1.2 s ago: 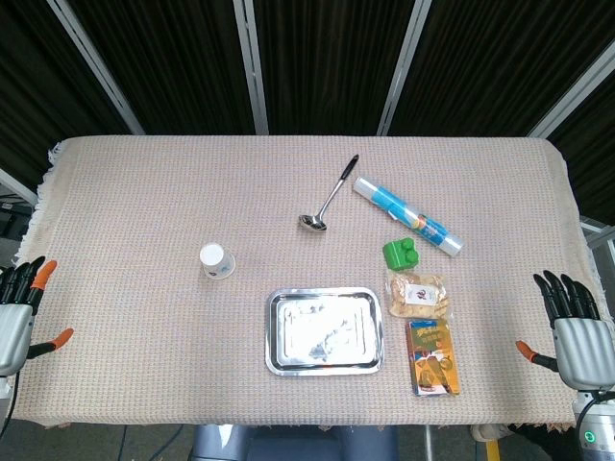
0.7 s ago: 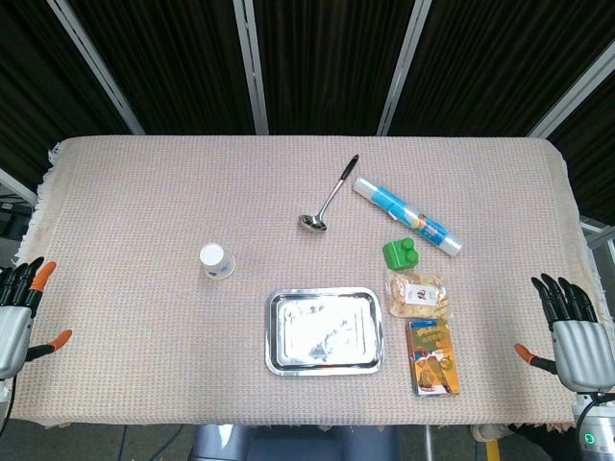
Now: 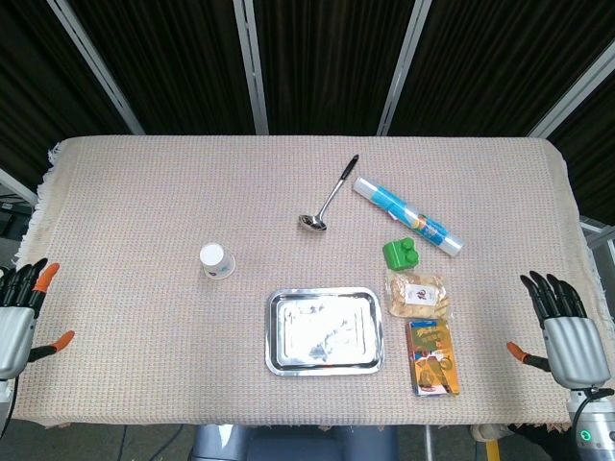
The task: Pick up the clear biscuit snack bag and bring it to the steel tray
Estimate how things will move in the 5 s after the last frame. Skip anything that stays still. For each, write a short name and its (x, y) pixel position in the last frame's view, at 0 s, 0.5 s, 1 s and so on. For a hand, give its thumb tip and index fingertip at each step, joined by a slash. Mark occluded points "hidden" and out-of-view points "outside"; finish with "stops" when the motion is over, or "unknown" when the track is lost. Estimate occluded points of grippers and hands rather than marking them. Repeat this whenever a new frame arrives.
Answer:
clear biscuit snack bag: (419, 296) (419, 296) (419, 296) (419, 296) (419, 296) (419, 296) (419, 296) (419, 296) (418, 296) (416, 299) (396, 304)
right robot hand: (507, 344)/(522, 276) (474, 329)/(475, 262) (438, 327)/(413, 270) (418, 318)/(402, 272) (417, 320)/(402, 278) (417, 320)/(400, 276) (421, 319)/(404, 275) (422, 318)/(406, 274) (417, 316)/(403, 276) (413, 314)/(404, 283) (393, 317)/(385, 289)

